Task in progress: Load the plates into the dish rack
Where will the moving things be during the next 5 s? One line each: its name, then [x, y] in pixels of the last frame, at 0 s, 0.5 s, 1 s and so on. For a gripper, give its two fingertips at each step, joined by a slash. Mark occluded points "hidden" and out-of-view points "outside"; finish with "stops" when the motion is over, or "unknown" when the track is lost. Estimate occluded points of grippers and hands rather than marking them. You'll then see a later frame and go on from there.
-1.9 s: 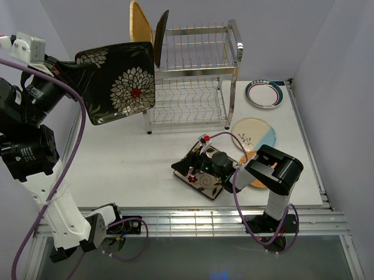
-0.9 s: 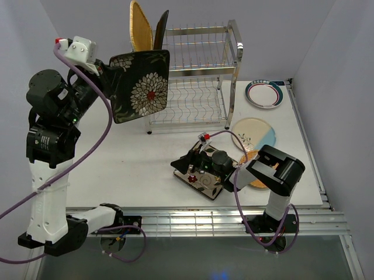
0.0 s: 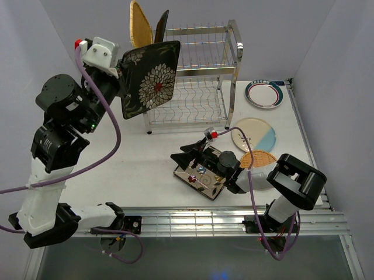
black square floral plate: [151, 78] [159, 51] [171, 29] [176, 27] [180, 27] [183, 32] [182, 34] [180, 35] [177, 36] [171, 36] [166, 36]
robot's left gripper: [131, 59]/[132, 60] [149, 37]/[151, 37] [153, 11]/[154, 11] [196, 17]/[198, 17] [180, 7]/[182, 7] [183, 14]/[184, 14] [187, 23]/[189, 24] [181, 22]/[182, 23] [176, 22]/[177, 22] [168, 24]/[169, 24] [163, 24]/[164, 24]
robot's right gripper: [171, 154]/[180, 147] [177, 147]/[187, 140] [180, 143]/[191, 137] [187, 144]/[199, 138] [189, 144]/[201, 139] [193, 146]/[204, 141] [195, 147]/[206, 142] stops

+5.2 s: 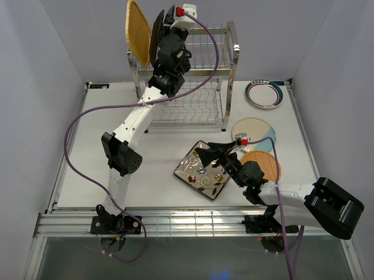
robot's left gripper: [160, 24]/[164, 24] [152, 23]/[169, 25] [152, 22]/[169, 24] [155, 19]/[173, 22] [148, 6]/[168, 8] [149, 28]/[170, 32] [140, 66]/[161, 72] [158, 104]/[174, 116] [158, 119]/[174, 131] [167, 128]/[179, 140] [173, 138]/[183, 150]
robot's right gripper: [196, 147]/[208, 142] [197, 147]/[208, 142] [198, 148]/[209, 143] [198, 148]/[209, 143] [199, 146]/[210, 141] [200, 149]/[212, 144] [201, 154]/[214, 150] [209, 156]/[221, 159] [216, 168]/[227, 173] [219, 174]/[229, 180] [219, 173]/[228, 180]

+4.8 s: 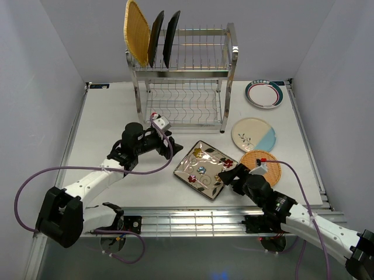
robot's left gripper: [172, 133]/[183, 146] [175, 142]/[184, 153] [176, 146]/[184, 154] [180, 149]/[188, 158] [181, 151]/[189, 159] [182, 151]/[189, 159] [182, 151]/[190, 160] [183, 152]/[190, 160] [185, 153]/[192, 161] stops
robot's right gripper: [219, 174]/[229, 181] [219, 171]/[227, 178] [217, 170]/[226, 178] [219, 171]/[227, 179] [219, 171]/[227, 179] [219, 171]/[227, 180] [222, 176]/[232, 185] [219, 174]/[228, 183] [216, 172]/[225, 181] [213, 171]/[222, 179] [212, 171]/[220, 177]

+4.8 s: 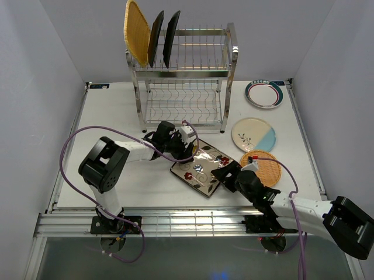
cream square plate with colourful flowers: [203, 167] [203, 167] [202, 168] [196, 168] [195, 168] [195, 168] [195, 166] [203, 162] [211, 159] stops
robot's left gripper: [187, 151]/[194, 160] [187, 152]/[194, 161] [187, 152]/[193, 161] [186, 151]/[193, 160] [186, 150]/[193, 159] [186, 149]/[193, 158] [179, 145]/[189, 158] [173, 131]/[185, 146] [163, 124]/[178, 138] [160, 123]/[175, 135] [168, 129]/[180, 144]
robot's right gripper: [212, 171]/[220, 178] [212, 171]/[220, 177] [210, 171]/[218, 177] [201, 171]/[205, 178] [197, 174]/[200, 179] [201, 176]/[201, 176] [200, 174]/[201, 175] [205, 169]/[206, 169] [219, 169]/[221, 169] [221, 165]/[223, 165] [220, 166]/[222, 166]

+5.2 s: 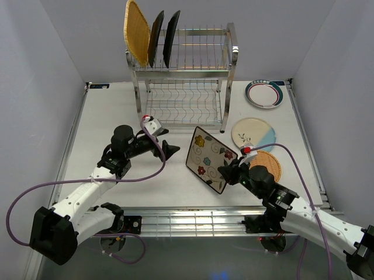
cream square plate with colourful flowers: [211, 160] [203, 159] [195, 158] [188, 159] [187, 158] [186, 157] [185, 155] [184, 140] [182, 122] [182, 103] [192, 88]
robot's left gripper: [169, 131]/[179, 147] [166, 132]/[173, 147] [169, 139]/[173, 154] [171, 145]/[171, 158] [171, 151]/[171, 152] [171, 150]/[171, 152] [170, 149]/[170, 150] [166, 140]/[167, 141] [166, 120]/[167, 121] [163, 99]/[165, 101] [175, 86]/[177, 87]
robot's right gripper: [218, 167]/[220, 167] [214, 168]/[216, 167] [205, 164]/[206, 163] [198, 163]/[199, 162] [197, 163]/[199, 161] [203, 149]/[207, 146] [209, 146]/[219, 138] [216, 145]/[231, 138] stops

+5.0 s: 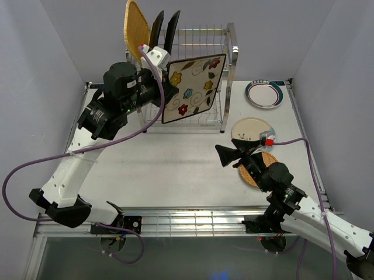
cream square plate with colourful flowers: [192, 88] [200, 60] [198, 50] [199, 34] [199, 31] [193, 28] [185, 28] [181, 29] [183, 31] [184, 33] [185, 34]
robot's left gripper: [175, 86]/[177, 87] [183, 60]/[185, 61] [183, 47]/[186, 49] [186, 34]/[190, 36] [194, 26]/[197, 27] [191, 17]/[194, 18] [176, 13]/[179, 14] [176, 18]/[179, 19] [177, 21]/[180, 21] [183, 29]/[185, 30] [183, 29]/[185, 30]

